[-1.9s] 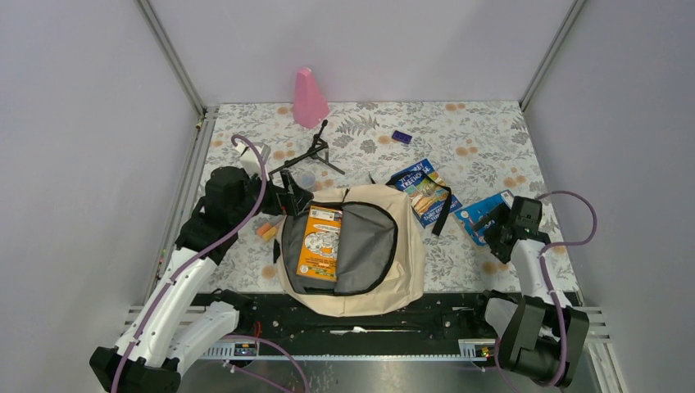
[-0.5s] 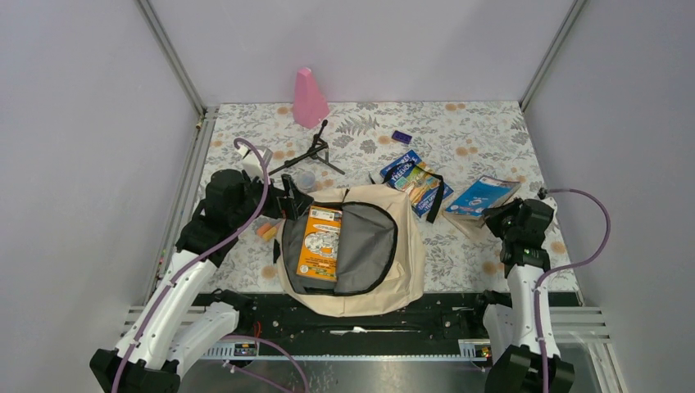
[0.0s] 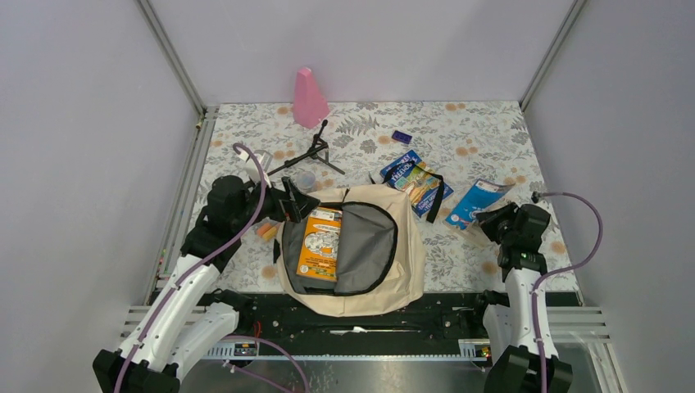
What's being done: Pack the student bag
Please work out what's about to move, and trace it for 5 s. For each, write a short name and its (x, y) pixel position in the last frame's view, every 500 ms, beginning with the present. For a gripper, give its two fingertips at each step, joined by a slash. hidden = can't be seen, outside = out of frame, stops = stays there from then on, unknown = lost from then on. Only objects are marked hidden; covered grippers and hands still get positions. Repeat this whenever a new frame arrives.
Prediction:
light blue book: (478, 206) (477, 203) (478, 203) (479, 203) (477, 202) (459, 194) (420, 196) (392, 211) (400, 215) (407, 218) (412, 220)
robot's left gripper: (296, 197)/(319, 200) (297, 199)/(320, 203) (298, 199)/(320, 202) (298, 202)/(321, 205) (301, 204)/(323, 207) (308, 202)/(328, 203) (306, 206)/(325, 206) (315, 214)/(333, 211) (351, 223)/(369, 221) (380, 243)/(394, 239) (390, 249)/(401, 246)
robot's right gripper: (478, 214)/(478, 214) (472, 222)/(474, 225) (471, 217)/(474, 223) (469, 205)/(470, 207) (479, 189)/(479, 189) (464, 185)/(464, 185) (403, 206)/(403, 206) (395, 225)/(395, 225) (409, 230)/(409, 230) (414, 231)/(414, 231) (415, 232)/(415, 232)

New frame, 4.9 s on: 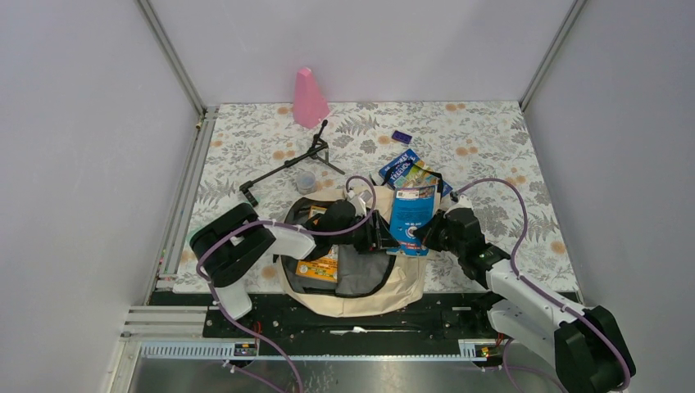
light blue book: (412, 220) (416, 220) (418, 224) (418, 223) (415, 222) (418, 219) (418, 199) (388, 197) (380, 197) (358, 202) (324, 206)
robot's left gripper: (389, 249)/(400, 246) (395, 252)/(404, 251) (397, 253)/(402, 252) (398, 253)/(402, 253) (396, 254)/(400, 253) (391, 252)/(404, 253) (371, 207)/(388, 218) (369, 201)/(385, 209) (380, 198)/(382, 199) (344, 199)/(347, 200) (303, 207)/(308, 207)
robot's right gripper: (415, 232)/(415, 232) (413, 228)/(426, 232) (429, 224)/(452, 236) (414, 226)/(431, 239) (415, 225)/(424, 233) (422, 223)/(426, 225) (425, 204)/(429, 205) (398, 198)/(400, 198) (391, 200)/(392, 199) (400, 204)/(415, 204) (395, 234)/(408, 238)

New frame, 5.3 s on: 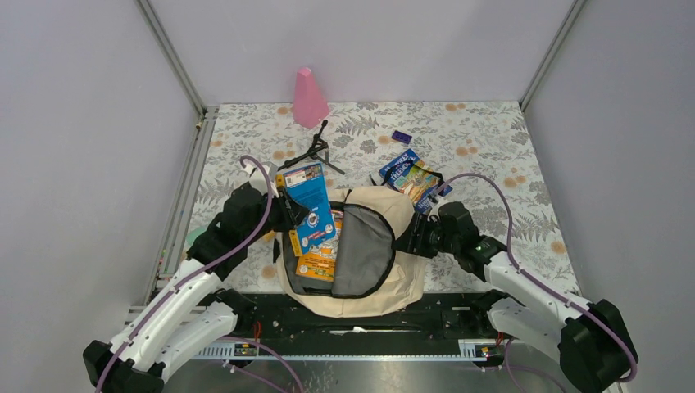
light blue book: (307, 208) (308, 209) (316, 221) (324, 232) (332, 239) (341, 241) stops
robot's left gripper: (304, 209)/(309, 209) (304, 210)/(309, 210) (306, 226)/(311, 226) (320, 242)/(324, 242) (330, 241)/(334, 241) (355, 245)/(359, 244) (325, 227)/(350, 228) (295, 206)/(323, 208) (282, 208)/(309, 210) (279, 205)/(307, 210) (277, 204)/(304, 208)
robot's right gripper: (392, 245)/(402, 248) (387, 254)/(392, 255) (397, 228)/(397, 228) (403, 220)/(403, 220) (399, 209)/(399, 209) (395, 207)/(395, 207) (398, 203)/(402, 203) (409, 196)/(435, 198) (455, 194)/(470, 203) (456, 171)/(470, 181) (447, 182)/(462, 189)

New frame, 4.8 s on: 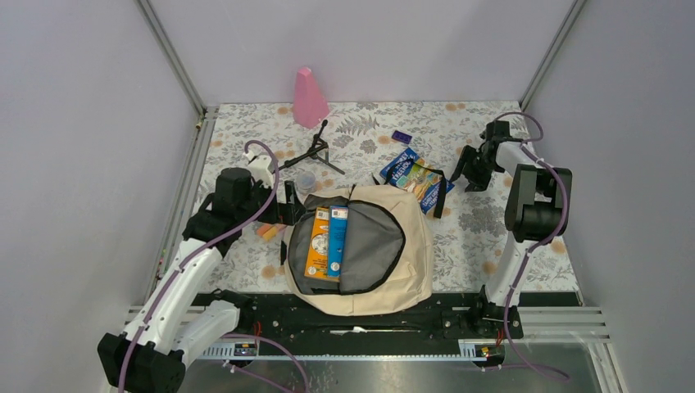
Treehouse paperback book: (416, 183) (417, 181) (414, 180) (412, 175) (432, 167) (452, 158) (423, 160) (401, 159) (389, 157) (378, 154) (367, 175)
robot's left gripper: (278, 205)/(305, 209) (275, 203)/(303, 206) (277, 201)/(304, 204) (278, 202)/(305, 205) (282, 203)/(308, 207) (291, 204)/(314, 207) (316, 194)/(327, 194) (359, 199)/(370, 199) (365, 186)/(373, 185) (369, 173)/(371, 172) (355, 188)/(358, 189)
robot's right gripper: (450, 181)/(465, 189) (438, 184)/(454, 189) (436, 182)/(450, 184) (430, 171)/(440, 175) (427, 173)/(430, 174) (460, 165)/(464, 166) (449, 168)/(452, 169) (404, 180)/(406, 181) (396, 180)/(397, 181) (400, 178)/(401, 179) (425, 178)/(447, 183)

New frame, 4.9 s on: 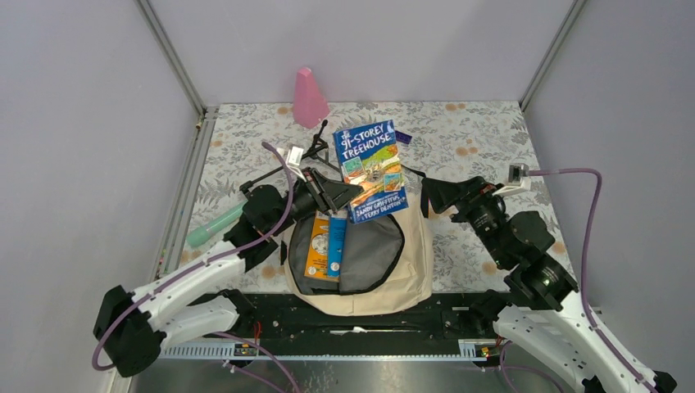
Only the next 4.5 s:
light blue book: (344, 243) (344, 243) (344, 243) (344, 243) (344, 243) (347, 243) (350, 243) (362, 240) stops
Treehouse paperback book: (370, 172) (334, 206) (325, 217) (324, 217) (334, 220) (329, 230) (342, 233) (366, 239) (371, 238) (382, 235)
beige backpack with grey lining: (359, 250) (359, 250) (359, 250) (359, 250) (359, 249) (361, 249) (365, 248) (379, 249) stops
orange book: (326, 243) (326, 243) (326, 243) (326, 243) (326, 243) (328, 243) (332, 242) (343, 236) stops
robot's left gripper: (359, 186)/(362, 186) (321, 217)/(325, 219) (313, 226)/(317, 227) (311, 226)/(316, 226) (322, 230)/(327, 230) (314, 239)/(318, 238) (330, 241)/(334, 240) (356, 248)/(360, 248) (361, 249)/(365, 249) (377, 245)/(381, 245)
robot's right gripper: (423, 178)/(443, 183) (401, 223)/(425, 227) (385, 247)/(403, 252) (396, 230)/(396, 230) (406, 225)/(406, 225) (410, 218)/(410, 218) (407, 214)/(407, 214) (407, 204)/(407, 204) (407, 199)/(407, 199) (403, 200)/(403, 200)

